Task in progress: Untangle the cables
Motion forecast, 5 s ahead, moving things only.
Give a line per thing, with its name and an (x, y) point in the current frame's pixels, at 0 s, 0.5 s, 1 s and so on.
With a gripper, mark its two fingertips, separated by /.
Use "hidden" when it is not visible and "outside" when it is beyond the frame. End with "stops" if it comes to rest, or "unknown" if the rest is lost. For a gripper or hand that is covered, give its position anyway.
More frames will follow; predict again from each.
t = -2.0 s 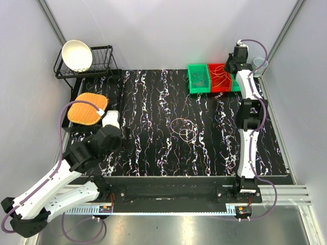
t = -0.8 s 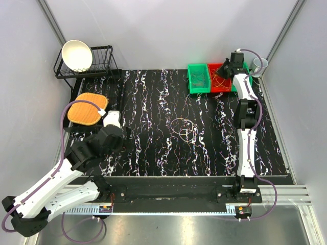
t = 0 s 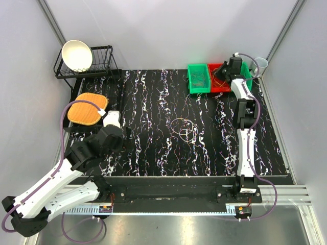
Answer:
white cable: (184, 130) (184, 130) (184, 130) (184, 130) (184, 130) (184, 124) (184, 84) (187, 89) (188, 101) (186, 97) (189, 91)
left gripper: (129, 130)/(128, 148) (129, 130)/(128, 148) (131, 129)/(130, 148) (147, 128)/(146, 146) (160, 127)/(158, 145) (160, 126)/(159, 145) (162, 122)/(161, 141) (165, 116)/(165, 136) (170, 111)/(169, 131) (178, 108)/(178, 128) (183, 105)/(183, 124)
right gripper: (215, 72)/(217, 76) (214, 67)/(221, 75) (216, 67)/(225, 75) (203, 98)/(213, 105) (192, 123)/(202, 128) (191, 122)/(195, 125) (193, 93)/(195, 95) (194, 89)/(195, 91) (193, 90)/(194, 92) (192, 86)/(194, 88) (193, 83)/(195, 85)

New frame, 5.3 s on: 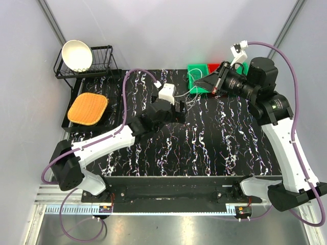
white cable: (190, 90) (196, 75) (220, 65) (229, 65) (234, 69) (239, 73) stops
left gripper: (182, 103)/(182, 121) (165, 126)/(164, 143) (159, 130)/(158, 147) (158, 131)/(156, 147) (157, 131)/(156, 147) (157, 130)/(155, 147) (157, 130)/(155, 146) (157, 130)/(155, 146) (155, 130)/(153, 146) (147, 129)/(146, 143) (135, 127)/(133, 139)
right gripper: (194, 82)/(196, 84) (203, 62)/(204, 65) (228, 48)/(230, 51) (237, 47)/(239, 50) (242, 50)/(244, 53) (246, 53)/(248, 55) (243, 58)/(247, 62) (236, 63)/(244, 71) (228, 77)/(237, 84) (221, 90)/(232, 96) (217, 98)/(228, 106)

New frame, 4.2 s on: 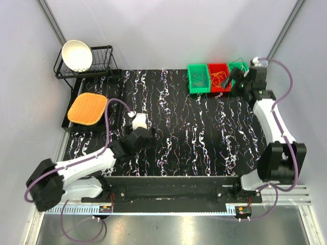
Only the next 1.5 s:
left gripper: (154, 130)/(152, 145) (141, 128)/(140, 141) (129, 126)/(127, 137) (116, 124)/(115, 133)
right gripper: (223, 85)/(234, 91) (219, 94)/(230, 101) (216, 102)/(227, 111) (212, 110)/(223, 121)

